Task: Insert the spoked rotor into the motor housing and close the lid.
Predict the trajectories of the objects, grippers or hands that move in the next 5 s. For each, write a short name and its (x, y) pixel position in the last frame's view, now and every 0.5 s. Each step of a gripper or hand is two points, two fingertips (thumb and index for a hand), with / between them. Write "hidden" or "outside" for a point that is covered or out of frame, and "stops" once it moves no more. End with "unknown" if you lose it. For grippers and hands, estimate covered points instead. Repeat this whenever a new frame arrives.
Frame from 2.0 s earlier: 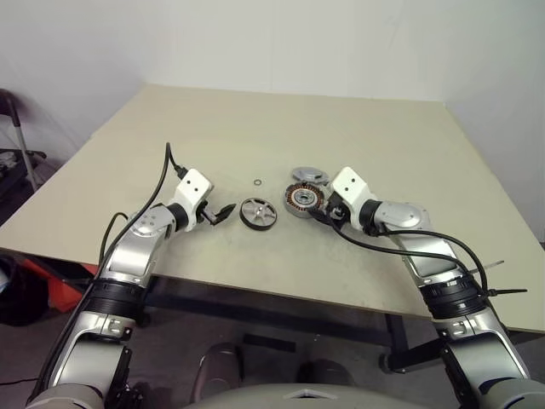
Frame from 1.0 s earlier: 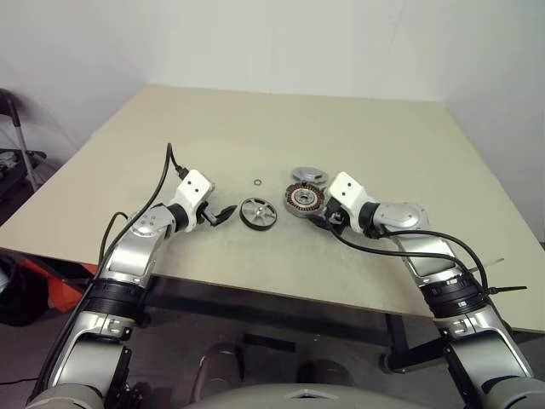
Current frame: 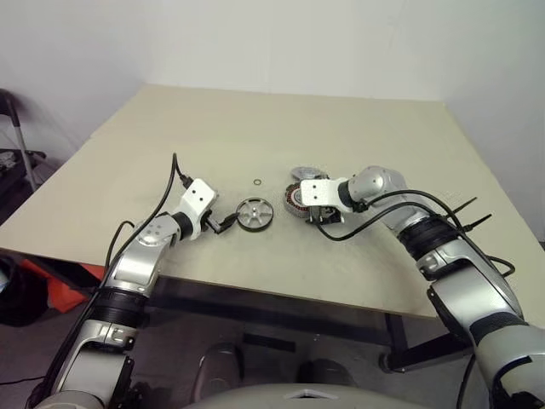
motor housing with copper coils: (304, 200) (303, 200) (304, 200) (307, 202) (318, 207) (327, 215) (324, 219) (316, 221) (316, 220) (317, 221) (319, 223)
round silver lid: (309, 176) (308, 176) (309, 176) (312, 176) (320, 180) (327, 186) (326, 189) (320, 192) stops
left gripper: (239, 213)/(218, 195) (239, 213)/(218, 196) (238, 215)/(217, 198) (239, 215)/(217, 198) (240, 214)/(219, 197) (243, 215)/(221, 198) (244, 214)/(222, 197) (243, 210)/(221, 193) (239, 209)/(217, 190) (256, 185)/(229, 172) (260, 187)/(235, 177)
right gripper: (307, 221)/(317, 193) (304, 222)/(310, 195) (306, 221)/(310, 196) (310, 220)/(314, 199) (323, 226)/(326, 203) (333, 233)/(336, 210) (330, 238)/(334, 214) (318, 252)/(324, 210) (295, 228)/(300, 191) (298, 209)/(314, 179) (301, 197)/(325, 171)

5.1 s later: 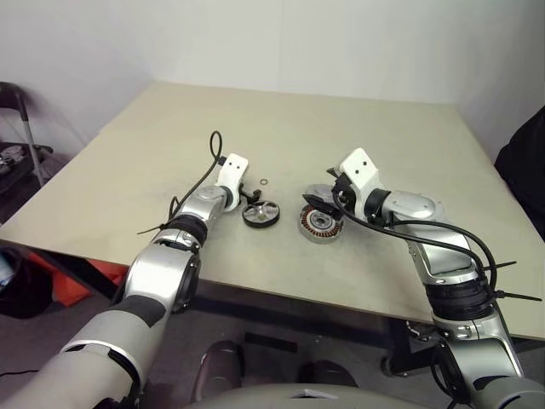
round silver lid: (324, 193) (325, 194) (324, 193) (320, 188) (325, 183) (327, 177) (322, 177) (328, 178) (328, 180) (324, 181) (320, 182)
left gripper: (260, 191)/(235, 181) (274, 191)/(249, 181) (276, 191)/(251, 182) (260, 189)/(234, 181) (209, 189)/(178, 182) (213, 198)/(181, 188) (220, 196)/(190, 187) (253, 187)/(226, 178) (266, 185)/(241, 176) (264, 183)/(238, 175) (261, 181)/(236, 173)
right gripper: (302, 195)/(326, 170) (303, 193)/(327, 170) (305, 191)/(330, 170) (293, 188)/(318, 168) (253, 180)/(277, 162) (249, 188)/(274, 171) (251, 184)/(277, 168) (255, 155)/(287, 137) (260, 145)/(294, 126) (266, 153)/(298, 136) (271, 161)/(302, 145)
human hand: outside (491, 139)/(479, 143) (371, 195)/(353, 188) (340, 188)/(329, 179) (321, 168)/(312, 165) (329, 163)/(320, 168) (327, 162)/(318, 163) (333, 162)/(324, 161) (334, 164)/(324, 161) (329, 165)/(318, 163) (324, 167)/(313, 164)

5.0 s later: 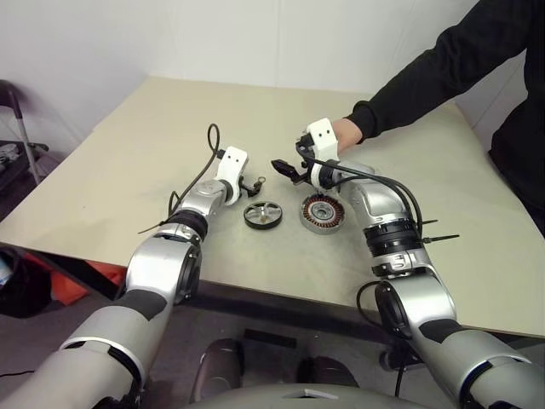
small metal washer: (261, 179) (262, 179) (262, 179) (262, 179) hidden hidden hidden hidden hidden (236, 251) (234, 251)
left gripper: (261, 181)/(236, 173) (255, 180)/(230, 171) (253, 179)/(227, 170) (251, 178)/(223, 167) (241, 183)/(215, 170) (230, 193)/(207, 175) (230, 196)/(207, 178) (229, 200)/(208, 182) (233, 219)/(215, 196) (240, 248)/(228, 219) (246, 261)/(236, 232)
right gripper: (271, 161)/(302, 145) (269, 162)/(301, 145) (269, 162)/(300, 146) (270, 168)/(300, 150) (276, 191)/(307, 168) (282, 210)/(312, 181) (305, 221)/(331, 194) (328, 232)/(351, 206) (332, 241)/(354, 215) (326, 244)/(346, 217) (323, 242)/(341, 213)
human hand: (324, 167)/(313, 164) (309, 164)/(299, 161) (291, 159)/(282, 156) (269, 166)/(259, 169) (251, 189)/(241, 189) (250, 205)/(236, 197) (247, 226)/(236, 223) (244, 247)/(236, 250) outside outside outside

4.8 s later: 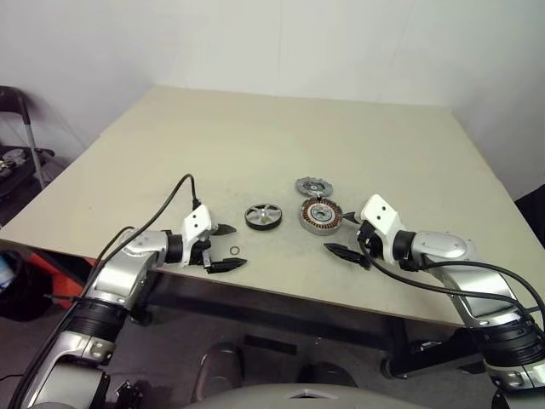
small metal washer: (234, 251) (234, 251) (233, 251) (233, 251) (235, 234) (247, 198) (299, 194) (320, 201) (327, 207) (330, 213) (330, 214)
left gripper: (247, 261)/(237, 230) (243, 260)/(235, 234) (240, 260)/(232, 239) (236, 255)/(232, 242) (236, 236)/(234, 229) (248, 202)/(247, 196) (301, 195)/(297, 189) (321, 203)/(318, 197) (327, 208)/(325, 203) (330, 213)/(329, 207) (328, 210)/(325, 199)
right gripper: (324, 245)/(341, 216) (322, 238)/(340, 209) (320, 231)/(339, 203) (319, 228)/(339, 200) (319, 225)/(338, 197) (322, 224)/(341, 197) (333, 233)/(354, 206) (334, 241)/(356, 215) (334, 246)/(358, 221) (335, 246)/(361, 223) (337, 240)/(362, 216)

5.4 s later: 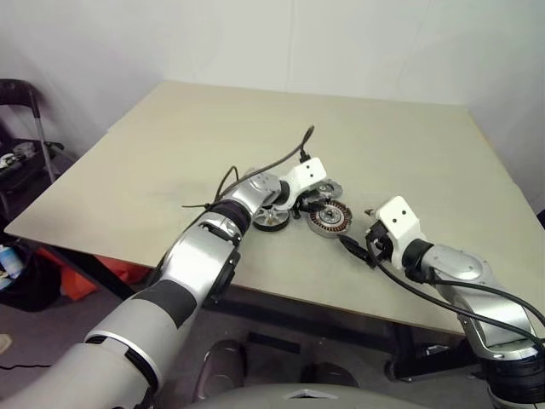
left gripper: (326, 207)/(322, 193) (301, 198)/(295, 184) (291, 204)/(285, 190) (290, 204)/(283, 191) (275, 207)/(266, 200) (257, 210)/(246, 211) (260, 213)/(251, 219) (265, 215)/(256, 220) (269, 216)/(261, 220) (275, 194)/(269, 200) (265, 202)/(260, 208)
right gripper: (338, 236)/(364, 211) (329, 209)/(342, 198) (326, 202)/(333, 196) (323, 207)/(329, 201) (324, 204)/(330, 199) (326, 198)/(332, 194) (327, 197)/(332, 193) (327, 196)/(333, 193) (328, 196)/(333, 193) (335, 199)/(340, 195) (346, 205)/(350, 200)

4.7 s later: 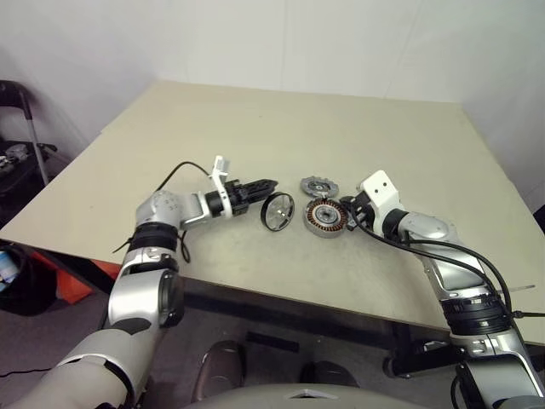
spoked rotor: (278, 211) (267, 220) (270, 220) (268, 222) (283, 208) (323, 190) (327, 206) (328, 211) (330, 216) (328, 218) (326, 218)
left gripper: (278, 182)/(273, 190) (256, 216)/(250, 220) (264, 216)/(258, 221) (261, 218)/(256, 222) (275, 206)/(270, 211) (314, 189)/(309, 193) (319, 201)/(313, 206) (324, 202)/(314, 209) (329, 202)/(316, 212) (309, 196)/(300, 200) (305, 203)/(297, 207)
right gripper: (339, 201)/(344, 197) (350, 207)/(354, 203) (346, 202)/(351, 199) (346, 202)/(351, 199) (350, 206)/(355, 202) (362, 220)/(367, 216) (364, 221)/(368, 217) (363, 221)/(367, 216) (363, 220)/(367, 216) (362, 215)/(367, 211) (347, 203)/(353, 199)

